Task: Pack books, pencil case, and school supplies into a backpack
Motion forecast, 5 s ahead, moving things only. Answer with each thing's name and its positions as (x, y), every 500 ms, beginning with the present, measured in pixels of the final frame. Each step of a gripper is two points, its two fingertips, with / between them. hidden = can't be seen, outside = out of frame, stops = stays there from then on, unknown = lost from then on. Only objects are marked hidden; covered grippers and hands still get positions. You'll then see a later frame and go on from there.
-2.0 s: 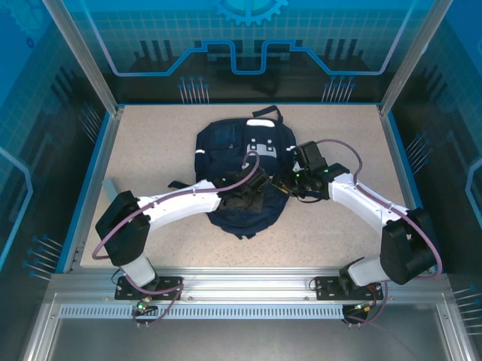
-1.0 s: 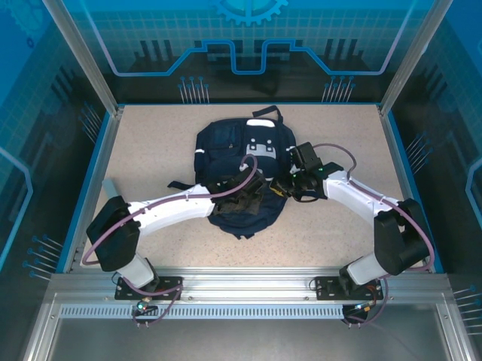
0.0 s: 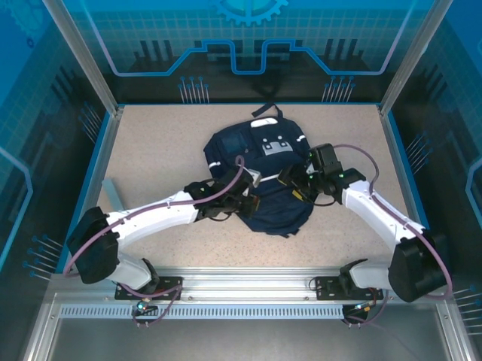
navy blue backpack: (260, 174) (266, 175) (266, 175) (266, 175) (272, 170) (264, 168) stops
light blue pencil case: (115, 199) (115, 199) (115, 199) (115, 199) (115, 199) (115, 199) (115, 199) (116, 198) (123, 196) (153, 189) (186, 194)
left gripper: (255, 206)/(257, 202) (267, 213)/(269, 208) (257, 213)/(259, 208) (246, 202)/(247, 197) (245, 187)/(246, 183) (213, 169)/(209, 152) (156, 172)/(145, 157) (132, 183)/(120, 174) (132, 191)/(120, 194) (161, 187)/(150, 191) (194, 193)/(181, 196)
right gripper: (292, 193)/(279, 179) (293, 198)/(284, 188) (288, 193)/(285, 189) (287, 192)/(284, 187) (282, 186)/(279, 181) (261, 186)/(253, 177) (270, 183)/(249, 170) (277, 186)/(255, 173) stops

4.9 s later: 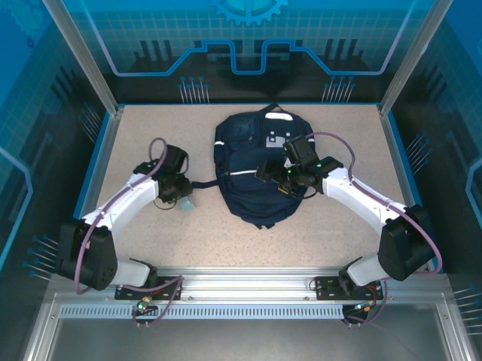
light blue pencil case: (182, 190) (206, 210) (206, 210) (206, 210) (206, 209) (214, 205) (265, 185) (308, 179) (315, 184) (309, 186) (289, 185)
left gripper: (189, 189)/(177, 193) (215, 208)/(199, 211) (196, 195)/(182, 190) (177, 183)/(166, 169) (169, 180)/(158, 165) (173, 180)/(162, 165) (208, 184)/(204, 166) (251, 194)/(256, 179) (262, 192)/(270, 182) (258, 180)/(265, 173) (263, 165)/(266, 162)
right gripper: (278, 188)/(255, 176) (279, 189)/(255, 177) (239, 200)/(235, 191) (200, 211)/(214, 205) (195, 214)/(212, 208) (206, 211)/(222, 206) (256, 190)/(271, 190) (298, 181)/(311, 186) (305, 183)/(318, 191) (302, 183)/(313, 193) (287, 179)/(297, 193)

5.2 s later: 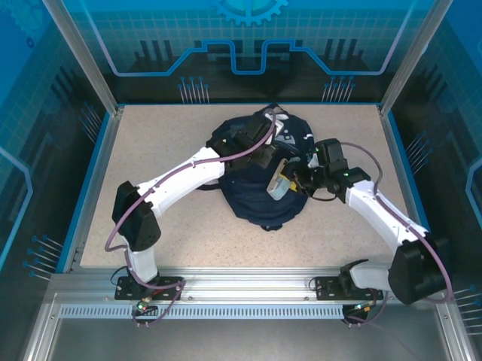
navy blue backpack: (264, 168) (265, 167) (263, 169) (262, 169) (258, 168) (254, 167) (252, 167) (252, 167) (252, 167) (249, 168) (247, 169)
light blue pencil case: (282, 179) (273, 161) (270, 157) hidden hidden hidden hidden hidden hidden hidden hidden
left gripper: (266, 164)/(269, 161) (268, 160)/(270, 157) (269, 159)/(271, 155) (268, 158)/(271, 154) (275, 164)/(279, 152) (266, 183)/(269, 165) (242, 208)/(243, 190) (246, 211)/(249, 192) (246, 206)/(249, 190) (249, 207)/(251, 196) (252, 207)/(253, 202)
right gripper: (281, 173)/(291, 187) (276, 159)/(280, 170) (274, 157)/(277, 169) (271, 159)/(274, 170) (273, 161)/(280, 175) (280, 167)/(291, 181) (288, 175)/(303, 183) (283, 177)/(298, 186) (281, 178)/(297, 187) (275, 187)/(291, 196) (270, 197)/(286, 205)

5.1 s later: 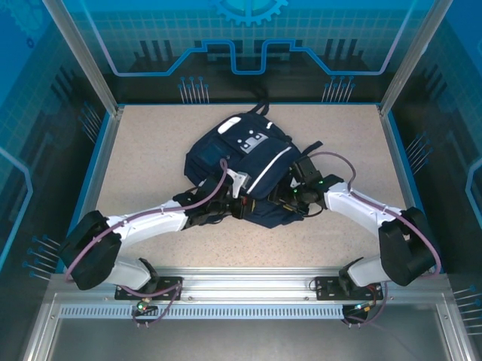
navy blue backpack: (247, 169) (247, 171) (247, 171) (247, 171) (247, 171) (247, 171) (245, 171) (244, 171) (235, 174) (231, 176) (229, 175)
left gripper: (252, 208)/(253, 203) (266, 215)/(268, 199) (237, 188)/(233, 172) (234, 187)/(230, 172) (232, 189)/(231, 173) (228, 198)/(237, 180) (226, 194)/(232, 183) (224, 190)/(227, 185) (204, 179)/(207, 174) (197, 187)/(202, 177) (197, 203)/(204, 187)
right gripper: (269, 199)/(285, 207) (275, 198)/(289, 206) (263, 186)/(263, 203) (251, 201)/(255, 217) (253, 205)/(257, 217) (256, 208)/(258, 214) (264, 197)/(265, 202) (272, 186)/(273, 190) (248, 196)/(249, 201) (235, 201)/(237, 206) (230, 199)/(232, 203)

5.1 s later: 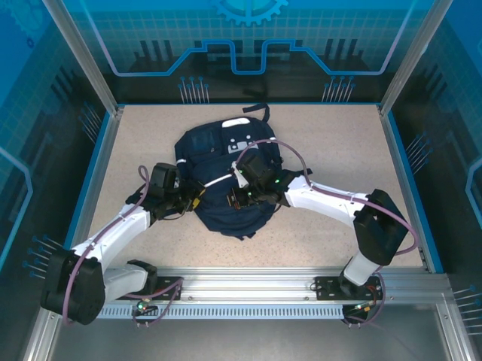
navy blue backpack: (229, 175) (229, 175) (229, 175) (229, 175) (227, 175) (226, 175) (221, 175) (215, 175) stops
left gripper: (197, 206)/(205, 189) (195, 203)/(206, 185) (194, 199)/(204, 186) (200, 187)/(206, 179) (197, 187)/(202, 180) (194, 187)/(198, 182) (183, 172)/(186, 167) (182, 194)/(189, 175) (183, 202)/(191, 182) (185, 196)/(190, 186) (185, 196)/(189, 187)
right gripper: (229, 199)/(230, 203) (230, 197)/(231, 202) (230, 197)/(231, 202) (230, 197)/(231, 202) (242, 190)/(244, 194) (255, 182)/(257, 187) (247, 187)/(249, 191) (223, 192)/(225, 196) (213, 193)/(216, 199) (226, 182)/(232, 193) (231, 177)/(237, 190)

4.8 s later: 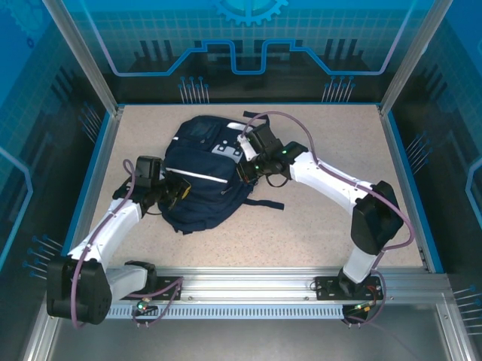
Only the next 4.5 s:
right gripper: (237, 168)/(243, 183) (222, 190)/(229, 201) (217, 198)/(224, 208) (214, 199)/(222, 208) (214, 198)/(222, 208) (220, 198)/(230, 208) (224, 197)/(235, 208) (219, 197)/(229, 208) (215, 198)/(223, 208) (218, 201)/(228, 211)

